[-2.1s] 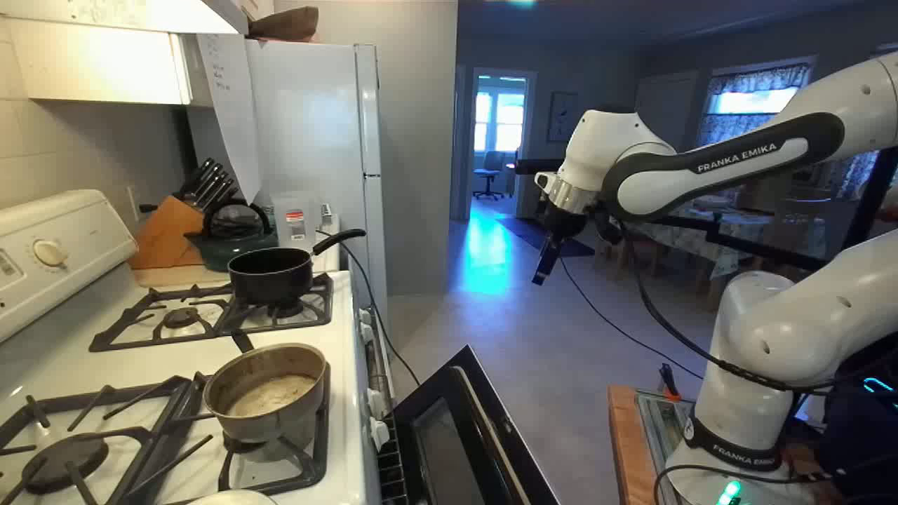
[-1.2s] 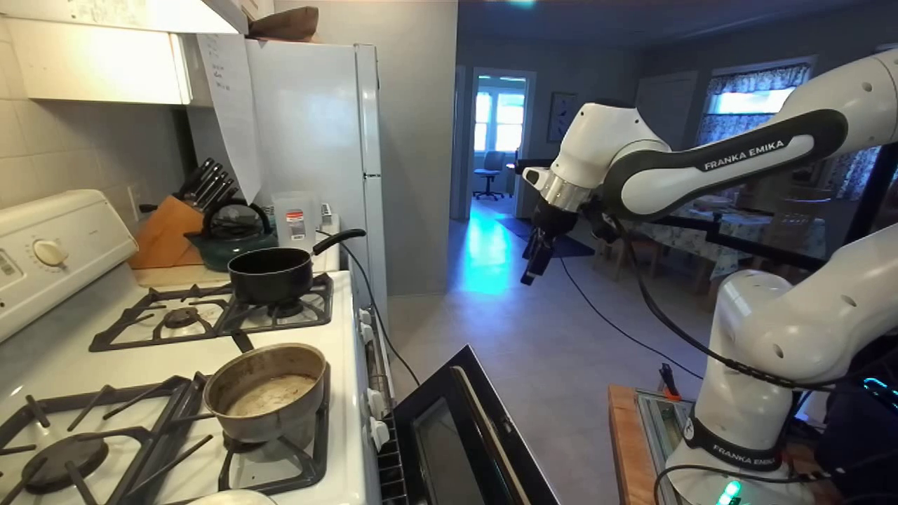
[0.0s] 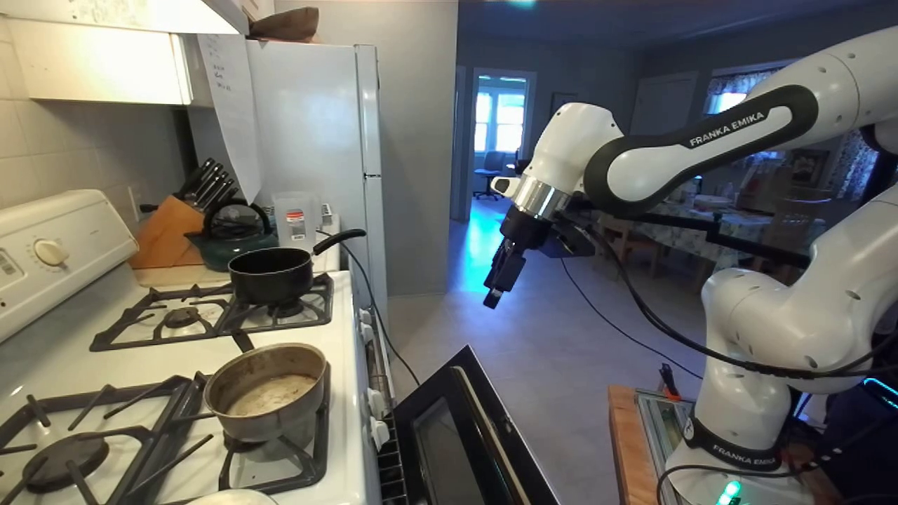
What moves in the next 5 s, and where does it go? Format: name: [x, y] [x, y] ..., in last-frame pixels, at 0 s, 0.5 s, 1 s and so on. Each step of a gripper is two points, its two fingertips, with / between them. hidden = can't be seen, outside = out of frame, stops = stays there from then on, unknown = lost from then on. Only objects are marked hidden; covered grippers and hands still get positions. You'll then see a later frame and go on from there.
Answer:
gripper: [487, 286]/[486, 304] [476, 288]/[463, 301] [444, 301]/[421, 311] [414, 311]/[388, 324] [384, 324]/[354, 338] [369, 333]/[331, 342] [364, 345]/[321, 354] [354, 349]/[310, 360] [338, 358]/[308, 366] [324, 364]/[318, 366] [326, 362]/[323, 362]

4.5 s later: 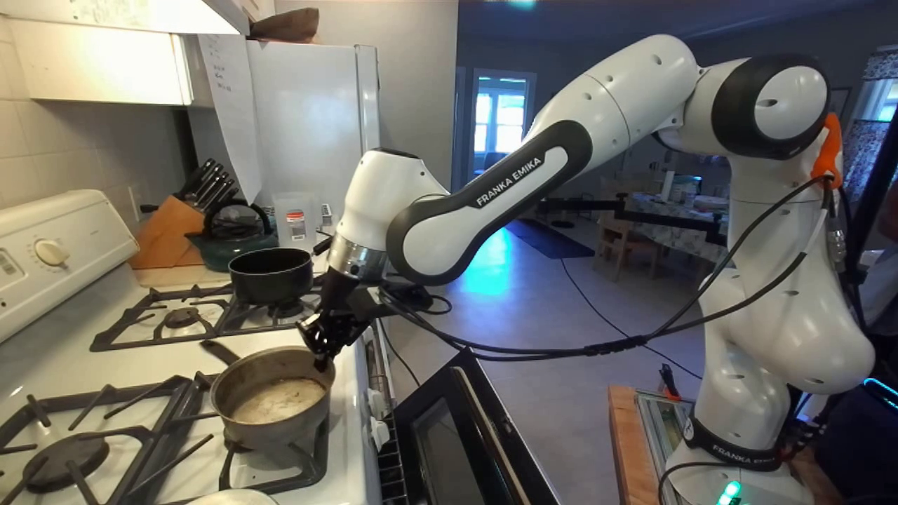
silver saucepan: [272, 396] [279, 387] [286, 379] [333, 359] [380, 342] [410, 343] [423, 348] [429, 354] [424, 362] [420, 368] [417, 376]
gripper: [323, 364]/[318, 365] [326, 361]/[323, 362] [333, 347]/[330, 348] [375, 334]/[373, 334] [420, 325]/[417, 325] [449, 329]/[447, 329] [460, 336]/[458, 336] [464, 341]/[462, 341] [458, 349]/[456, 349] [451, 352]/[449, 352] [449, 356]/[447, 356]

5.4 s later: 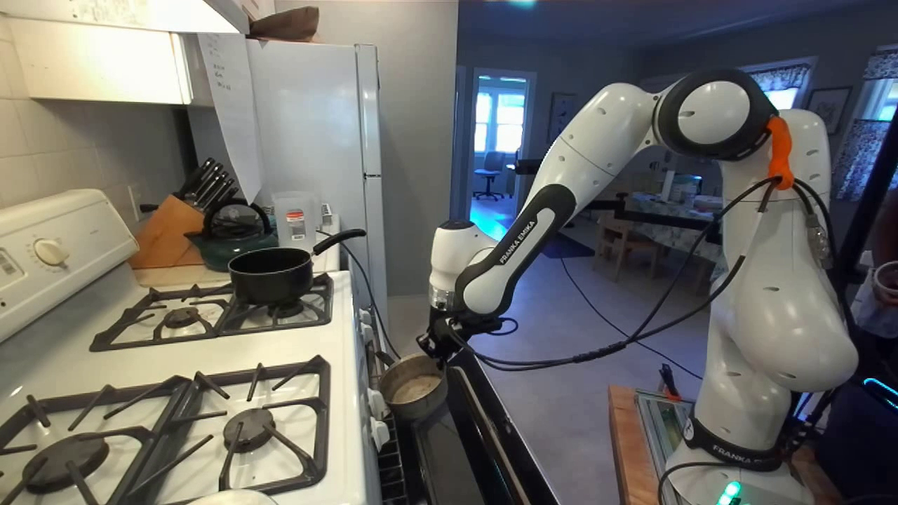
silver saucepan: [413, 387] [413, 388] [410, 392] [403, 400] [394, 409] [385, 419] [381, 424] [378, 427] [377, 430] stops
gripper: [442, 365]/[440, 366] [442, 367]/[440, 367] [442, 369]/[440, 369] [429, 378]/[427, 379] [417, 387]/[415, 388] [409, 397]/[407, 398] [404, 403]/[402, 403] [401, 405]/[399, 406] [402, 408]/[400, 409] [400, 409]/[398, 410] [397, 414]/[395, 415]

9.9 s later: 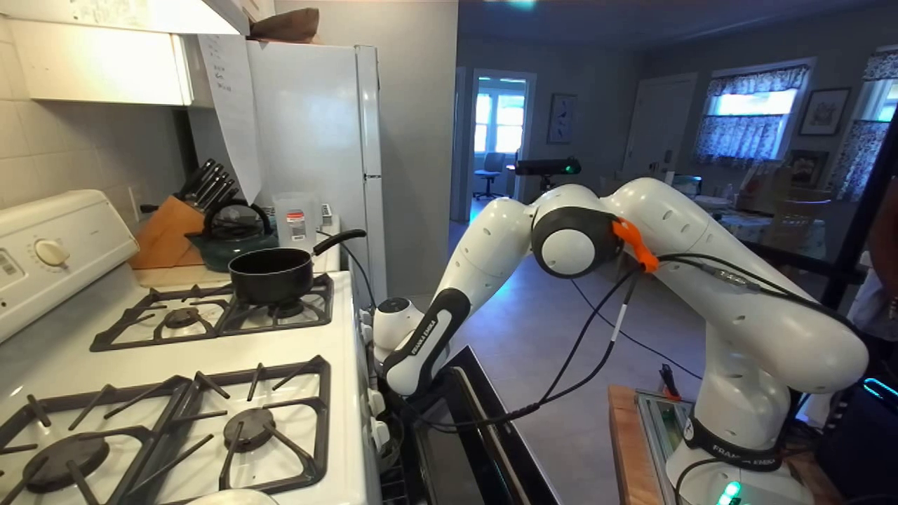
gripper: [396, 417]/[389, 421] [401, 412]/[380, 424] [405, 403]/[377, 420] [417, 402]/[389, 419] [429, 399]/[400, 417] [446, 403]/[422, 423] [439, 416]/[430, 426] [425, 434]/[425, 434] [426, 433]/[426, 433] [419, 439]/[419, 440] [420, 452]/[420, 453]

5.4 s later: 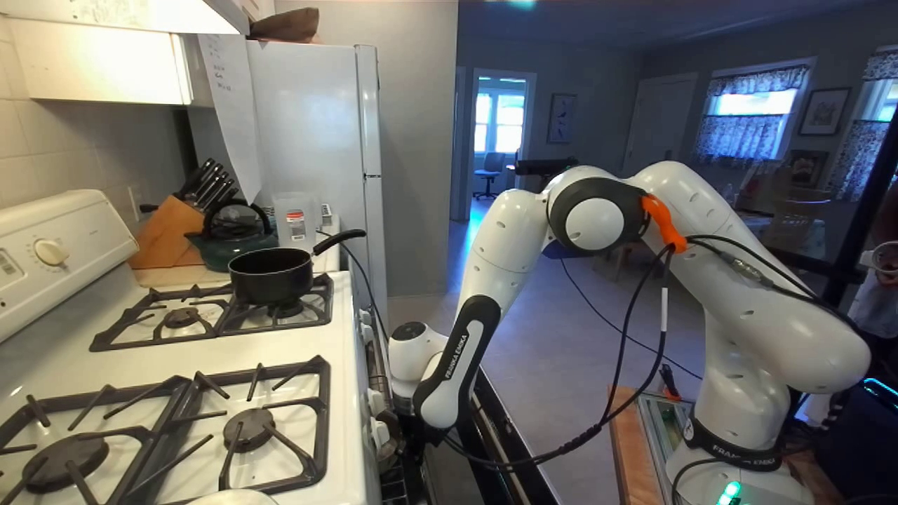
wire oven rack: [376, 474] [376, 474] [376, 474] [376, 474] [376, 474] [375, 474] [373, 474] [370, 474] [366, 474] [361, 474] [358, 474]
gripper: [418, 460]/[418, 460] [412, 469]/[412, 469] [412, 475]/[412, 475] [409, 475]/[409, 475] [408, 476]/[408, 476] [400, 477]/[400, 477] [398, 477]/[398, 477] [397, 476]/[397, 476] [395, 475]/[395, 475] [391, 472]/[391, 472] [384, 464]/[384, 465]

